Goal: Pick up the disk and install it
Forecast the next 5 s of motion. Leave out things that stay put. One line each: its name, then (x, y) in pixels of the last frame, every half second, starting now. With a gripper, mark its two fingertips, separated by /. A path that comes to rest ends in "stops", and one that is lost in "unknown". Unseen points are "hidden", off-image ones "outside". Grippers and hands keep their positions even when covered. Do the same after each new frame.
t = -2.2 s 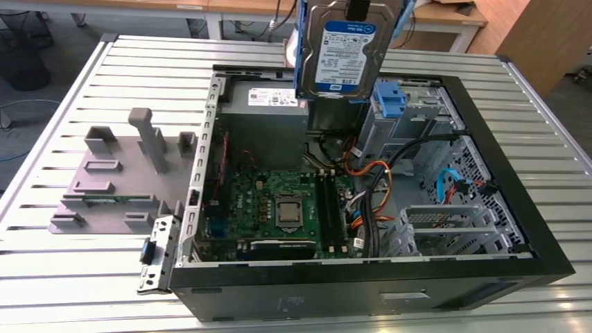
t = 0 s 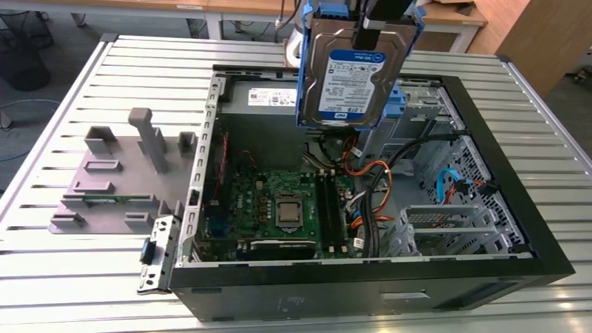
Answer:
hard disk in blue caddy: (352, 69) (356, 78) (359, 89) (362, 99) (366, 109) (369, 119) (371, 128) (372, 134) (373, 137) (376, 139) (380, 139)
gripper: (342, 36)/(346, 51) (345, 44)/(348, 61) (348, 54)/(352, 72) (351, 65)/(355, 83) (354, 76)/(359, 96) (357, 87)/(362, 108) (360, 98)/(365, 120) (363, 109)/(368, 132) stops

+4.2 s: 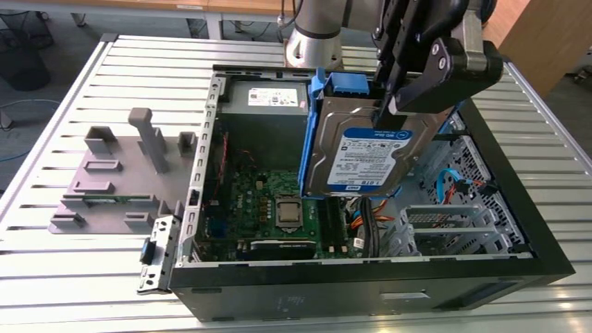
hard disk in blue caddy: (374, 139) (378, 139) (382, 139) (386, 139) (390, 140) (392, 142) (394, 151) (401, 156) (413, 157) (421, 157) (429, 158)
gripper: (363, 110)/(369, 134) (363, 110)/(369, 134) (364, 110)/(370, 134) (374, 110)/(380, 133) (381, 110)/(387, 133) (382, 113)/(388, 136) (385, 122)/(392, 147) (389, 125)/(397, 151) (406, 126)/(415, 151) (418, 126)/(427, 151) (418, 126)/(427, 151)

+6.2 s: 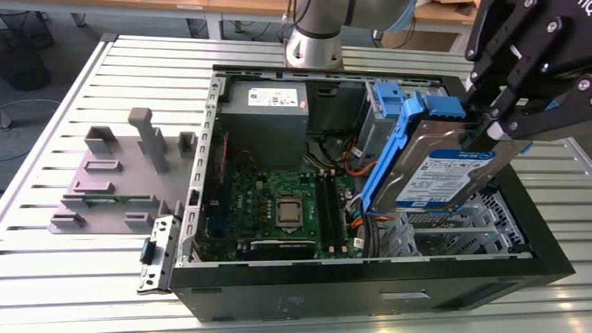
hard disk in blue caddy: (448, 158) (461, 159) (474, 160) (487, 161) (500, 162) (501, 162) (501, 165) (501, 169) (499, 172) (497, 175) (494, 178)
gripper: (448, 124)/(459, 149) (466, 123)/(478, 147) (484, 122)/(497, 146) (502, 121)/(516, 146) (516, 123)/(531, 147) (519, 123)/(534, 148) (518, 126)/(532, 150) (517, 130)/(531, 154) (521, 132)/(535, 156) (519, 135)/(533, 159) (516, 139)/(529, 163)

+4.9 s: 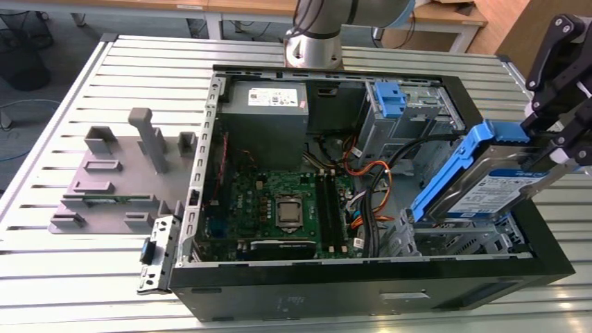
hard disk in blue caddy: (495, 178) (491, 180) (487, 182) (484, 184) (481, 187) (479, 190) (476, 193) (473, 197) (469, 201) (465, 204) (461, 207)
gripper: (516, 139)/(530, 162) (514, 142)/(527, 165) (511, 143)/(524, 166) (508, 147)/(520, 170) (504, 152)/(516, 175) (502, 154)/(514, 176) (500, 156)/(511, 179) (495, 162)/(506, 184) (491, 167)/(502, 189) (487, 172)/(498, 194) (483, 177)/(493, 199)

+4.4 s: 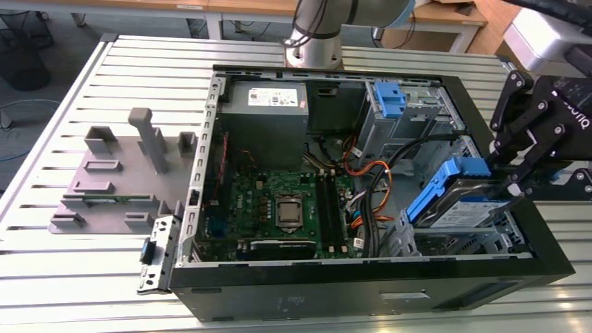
hard disk in blue caddy: (466, 203) (462, 207) (459, 209) (455, 211) (452, 214) (449, 216) (448, 217) (446, 218) (442, 225) (438, 231) (437, 234)
gripper: (488, 171)/(498, 193) (484, 176)/(494, 198) (480, 181)/(490, 203) (478, 184)/(487, 205) (475, 187)/(484, 208) (472, 192)/(480, 213) (470, 194)/(478, 215) stops

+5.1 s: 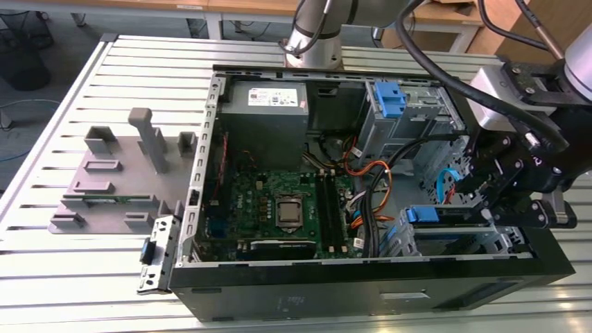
gripper: (469, 191)/(480, 217) (466, 189)/(476, 215) (465, 189)/(476, 215) (465, 189)/(476, 215) (465, 189)/(476, 215) (468, 186)/(478, 212) (470, 183)/(481, 209) (470, 182)/(481, 209) (470, 182)/(481, 208) (468, 179)/(479, 205) (466, 176)/(476, 201)

